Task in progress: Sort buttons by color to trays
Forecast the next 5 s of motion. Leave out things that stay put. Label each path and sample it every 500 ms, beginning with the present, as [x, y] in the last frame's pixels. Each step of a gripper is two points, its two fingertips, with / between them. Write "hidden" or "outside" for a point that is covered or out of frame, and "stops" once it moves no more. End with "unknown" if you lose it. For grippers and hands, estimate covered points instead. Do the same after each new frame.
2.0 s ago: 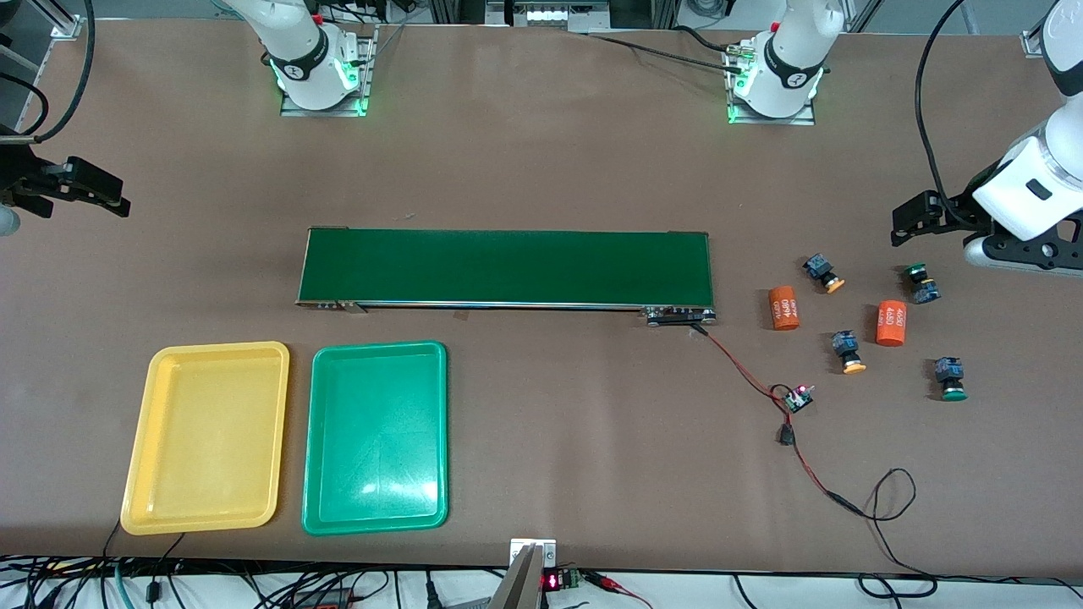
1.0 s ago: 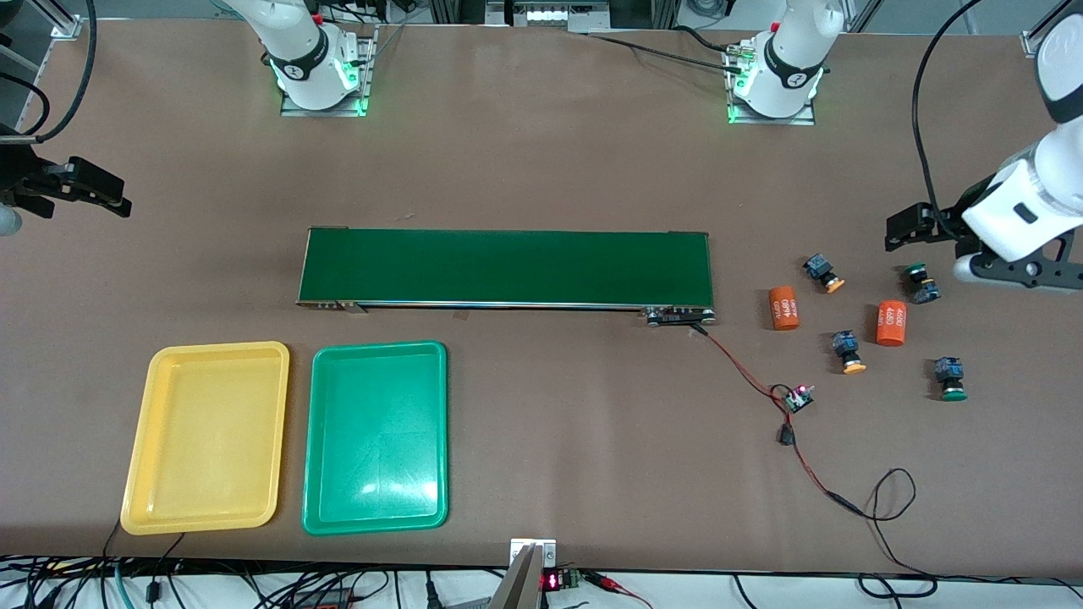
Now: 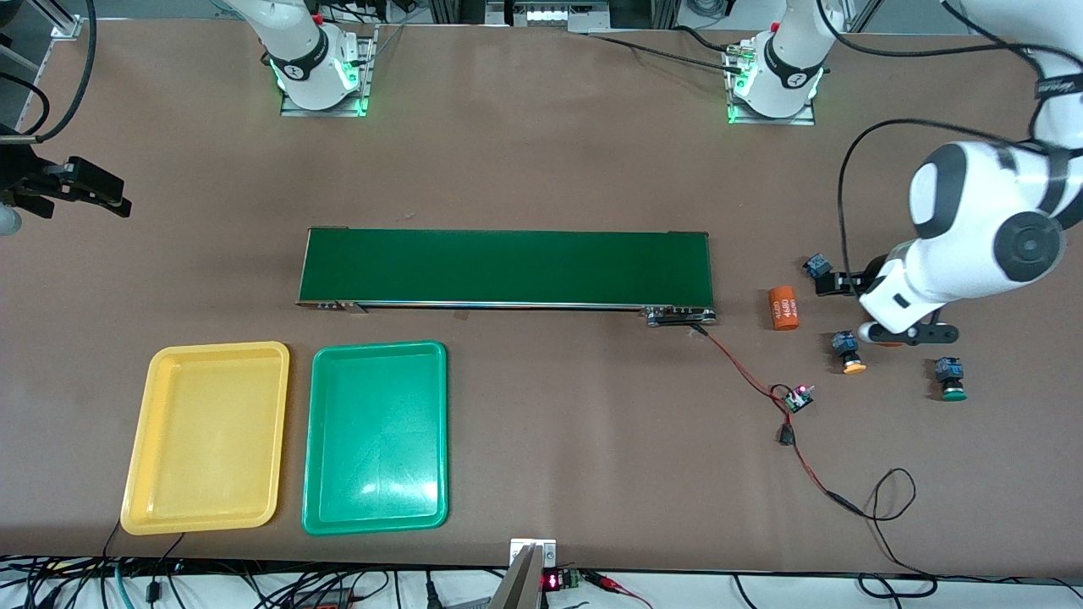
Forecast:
orange cylinder: [783, 308] [783, 308] [783, 308] [783, 308] [715, 276] hidden [648, 266] [635, 266] [624, 266] [614, 266] [603, 266]
yellow push button: [848, 352] [848, 352] [848, 352] [848, 352] [848, 352] [848, 352] [848, 352] [848, 352] [848, 352] [846, 352] [826, 342]
robot's left gripper: [819, 291]/[870, 292] [782, 304]/[826, 304] [768, 308]/[808, 309] [773, 311]/[796, 312] [705, 277]/[730, 278] [654, 265]/[677, 265] [638, 269]/[679, 269] [690, 277]/[742, 272] [806, 338]/[856, 331] [830, 356]/[874, 354] [828, 351]/[851, 350]

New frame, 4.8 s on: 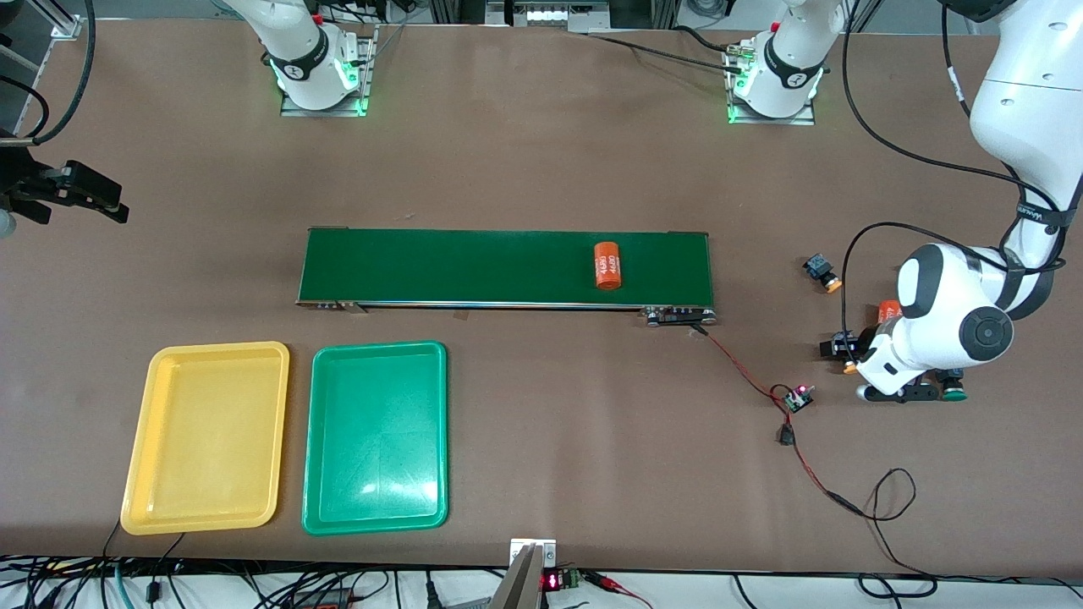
orange cylinder: [607, 266] [596, 266] [585, 266] [574, 265] [563, 265] [552, 264] [541, 264] [532, 264] [521, 264] [511, 264] [500, 264]
yellow push button: [844, 352] [799, 327] [753, 302] [711, 280] [685, 276] [659, 272] [648, 272] [638, 272] [626, 272] [616, 272] [606, 272]
robot's left gripper: [824, 351]/[859, 350] [831, 351]/[846, 350] [783, 319]/[800, 319] [696, 282]/[712, 281] [659, 270]/[679, 270] [658, 271]/[705, 270] [753, 292]/[803, 286] [868, 332]/[919, 330] [916, 358]/[968, 362] [927, 368]/[974, 375] [936, 371]/[953, 374]

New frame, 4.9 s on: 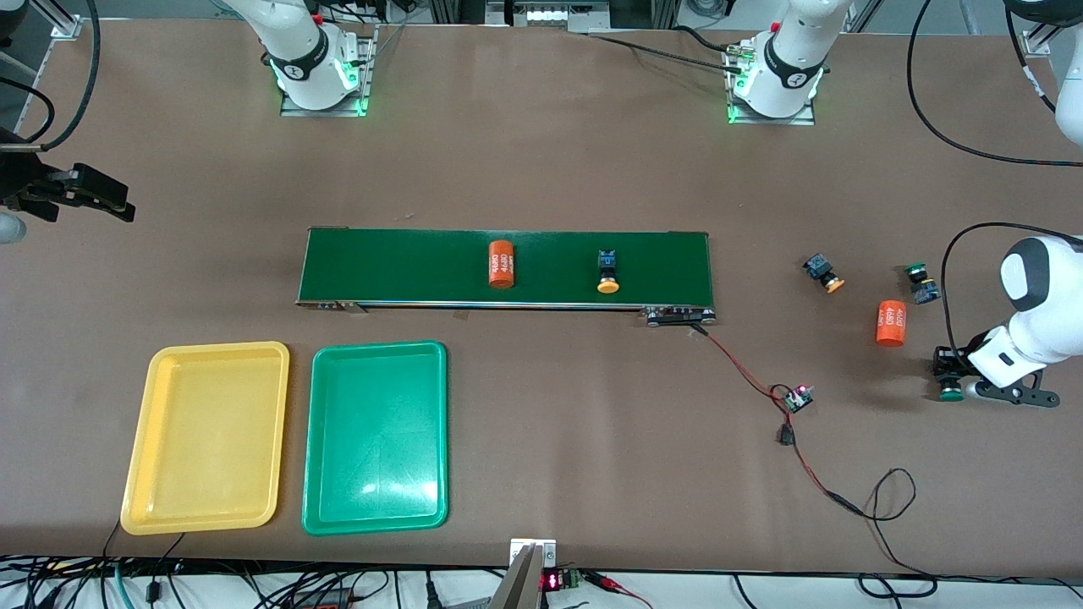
orange cylinder: [501, 264] [490, 264] [479, 264] [467, 264] [455, 264] [445, 264] [430, 262] [424, 262] [415, 262] [405, 262] [394, 262]
yellow push button: [607, 272] [596, 272] [586, 272] [574, 272] [564, 271] [552, 271] [541, 271] [531, 271] hidden hidden hidden
green push button: [949, 379] [878, 350] [806, 322] [695, 292] [661, 277] [654, 276] [644, 276] [634, 276] [624, 276] [613, 276] [601, 275]
orange cylinder: [890, 323] hidden hidden [890, 323] [890, 323] [890, 323] [890, 323] [890, 323] [890, 323] [883, 321] [854, 311]
robot's left gripper: [937, 371]/[954, 374] [914, 352]/[932, 355] [794, 309]/[812, 309] [677, 280]/[695, 280] [661, 269]/[678, 269] [647, 262]/[691, 263] [743, 284]/[789, 273] [804, 274]/[849, 260] [842, 297]/[890, 297] [874, 314]/[921, 324] [884, 322]/[910, 328]
robot's right gripper: [58, 215]/[128, 215] [53, 215]/[123, 216] [92, 231]/[155, 230] [221, 255]/[278, 249] [351, 269]/[406, 263] [434, 271]/[485, 266] [480, 269]/[529, 268] [495, 258]/[541, 259] [502, 256]/[540, 257] [506, 264]/[522, 264] [470, 295]/[487, 296]

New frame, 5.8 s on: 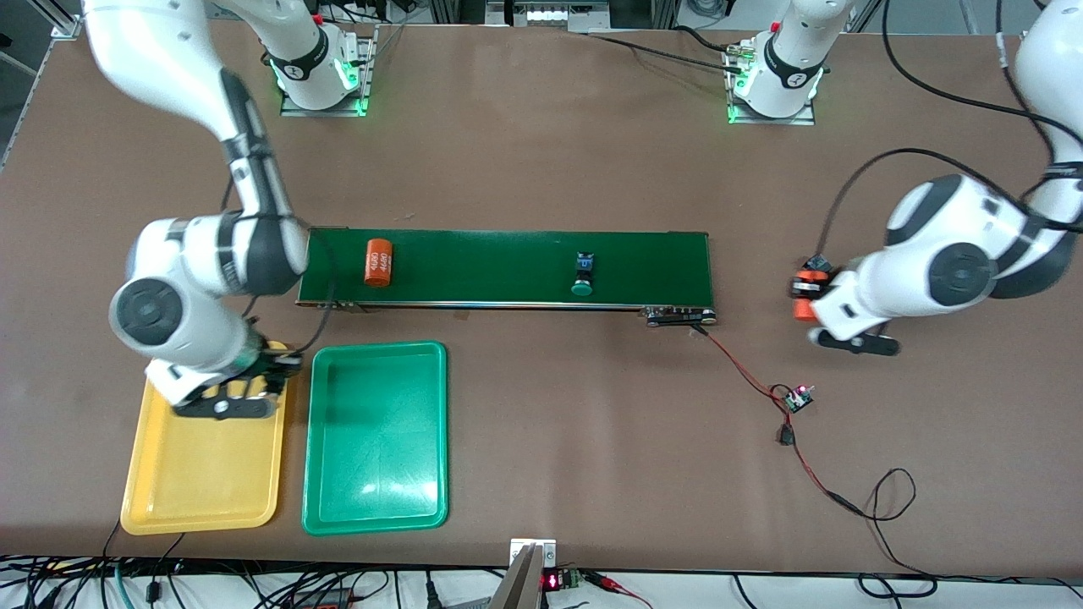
orange cylinder: [377, 262] [366, 262] [355, 262] [344, 262] [334, 262] [324, 262] [315, 261] [305, 261] [281, 280] [219, 279] [173, 278]
yellow push button: [271, 369] [243, 396] stops
green push button: [582, 274] [572, 274] [560, 274] [549, 274] [539, 274] hidden hidden hidden hidden hidden hidden
orange cylinder: [809, 296] [699, 267] hidden [660, 274] [661, 279] [655, 273] [644, 266] [633, 259] [626, 264] [615, 265] [605, 266]
robot's left gripper: [794, 293]/[820, 296] [679, 266]/[704, 268] [651, 259]/[675, 266] [650, 271]/[668, 288] [658, 280]/[667, 302] [658, 260]/[666, 287] [663, 242]/[678, 286] [726, 270]/[767, 299] [766, 280]/[814, 284] [800, 274]/[843, 269] [802, 287]/[845, 282]
robot's right gripper: [266, 371]/[285, 372] [236, 391]/[254, 389] [227, 396]/[248, 394] [221, 387]/[269, 383] [272, 350]/[323, 346] [393, 294]/[445, 297] [453, 258]/[502, 261] [474, 255]/[522, 259] [480, 264]/[515, 268] [487, 271]/[503, 273] [420, 310]/[437, 315]

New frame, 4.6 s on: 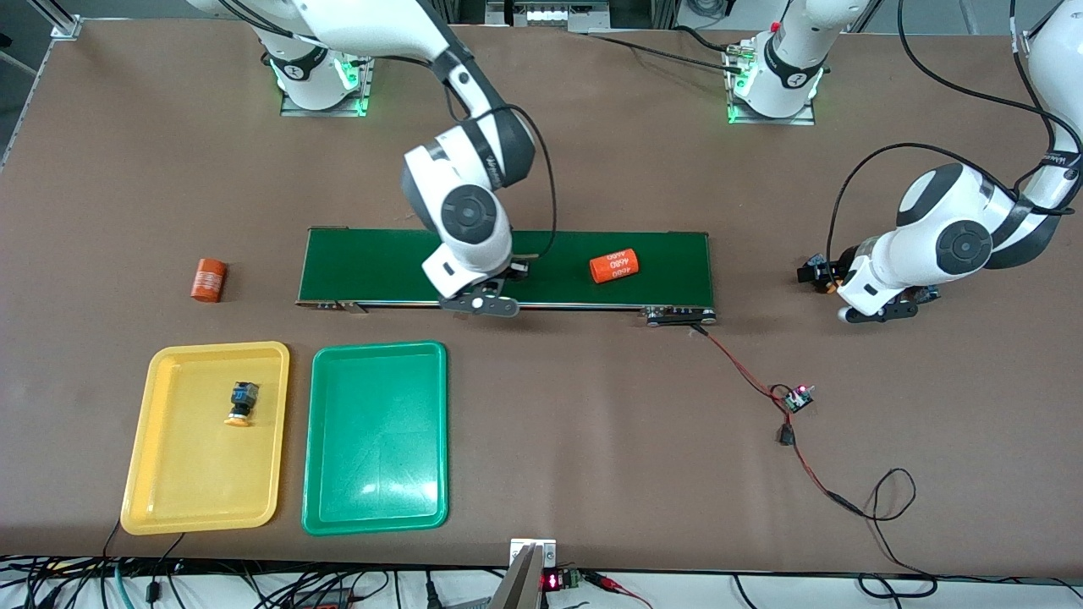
orange cylinder: [208, 279] [166, 278] [123, 277] [91, 276] [75, 275] [58, 274] hidden hidden hidden hidden [71, 276]
green push button: hidden hidden hidden [342, 382] [347, 394] [352, 406] stops
orange cylinder: [613, 266] [603, 266] [594, 266] [585, 265] [575, 265] [565, 264] [554, 264] [543, 264] [532, 264] [520, 264] [510, 264]
yellow push button: [824, 272] [824, 272] [824, 272] [824, 272] [823, 270] [823, 268] [822, 267] [820, 269] [759, 273] [693, 273] [665, 269]
robot's left gripper: [802, 276]/[844, 271] [804, 290]/[847, 284] [824, 306]/[865, 296] [839, 304]/[879, 291] [810, 288]/[848, 272] [811, 274]/[844, 260] [809, 271]/[827, 263] [816, 268]/[836, 261] [738, 271]/[761, 271] [672, 270]/[694, 273] [651, 262]/[693, 268]
robot's right gripper: [484, 275]/[500, 277] [403, 319]/[421, 325] [349, 355]/[367, 357] [342, 381]/[359, 379] [343, 405]/[359, 401] [330, 402]/[368, 393] [285, 379]/[335, 376] [188, 344]/[247, 347] [114, 315]/[180, 322] [100, 300]/[164, 306] [79, 272]/[146, 276]

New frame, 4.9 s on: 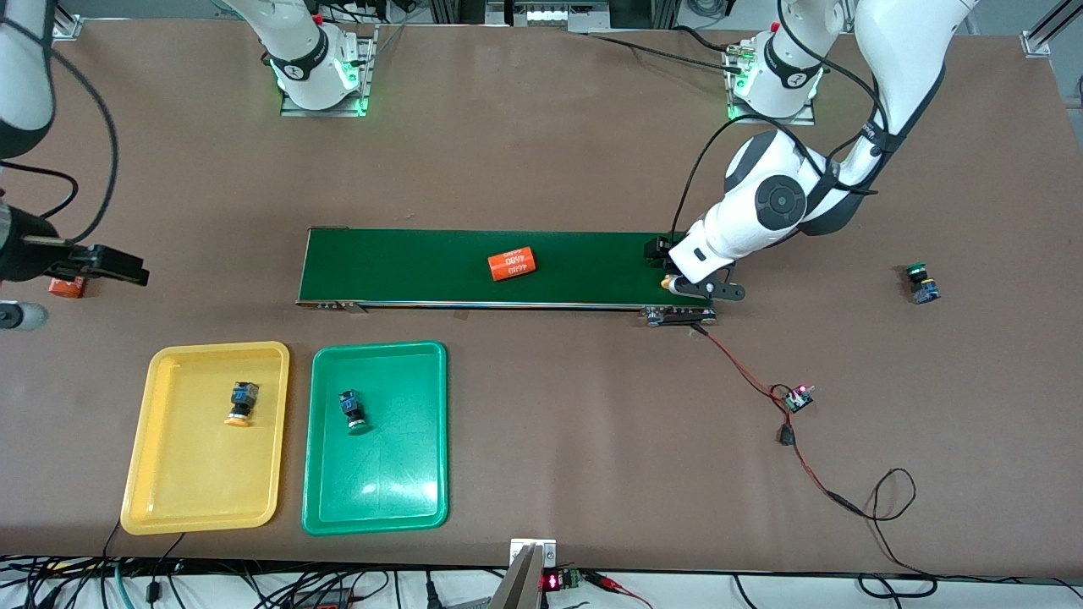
orange cylinder: [511, 264] [499, 264] [489, 264] [477, 263] [465, 262] [454, 262] [443, 262] [433, 262] [423, 262] [413, 262] [402, 262]
yellow push button: [665, 269] [662, 269] [650, 269] [639, 268] [628, 267] [617, 267] [606, 267] [595, 267] [584, 267] [574, 267] [564, 267]
green push button: [922, 283] [922, 283] hidden [921, 283] [919, 283] [882, 284] [819, 284] [757, 272] [696, 255] [679, 254] [671, 257]
robot's left gripper: [651, 261]/[692, 267] [695, 282]/[741, 283] [820, 301]/[861, 287] [903, 287]/[947, 280] [900, 289]/[930, 285] [912, 290]/[928, 289] [826, 293]/[842, 294] [723, 272]/[739, 275] [682, 255]/[697, 258] [676, 259]/[692, 263] [677, 265]/[720, 274]
robot's right gripper: [77, 274]/[142, 279] [67, 259]/[136, 264] [37, 249]/[105, 252] [58, 238]/[125, 240] [56, 236]/[124, 238] [48, 233]/[116, 235] [49, 233]/[118, 234] [48, 233]/[117, 234] [48, 233]/[117, 235] [49, 233]/[118, 235] [56, 239]/[123, 241]

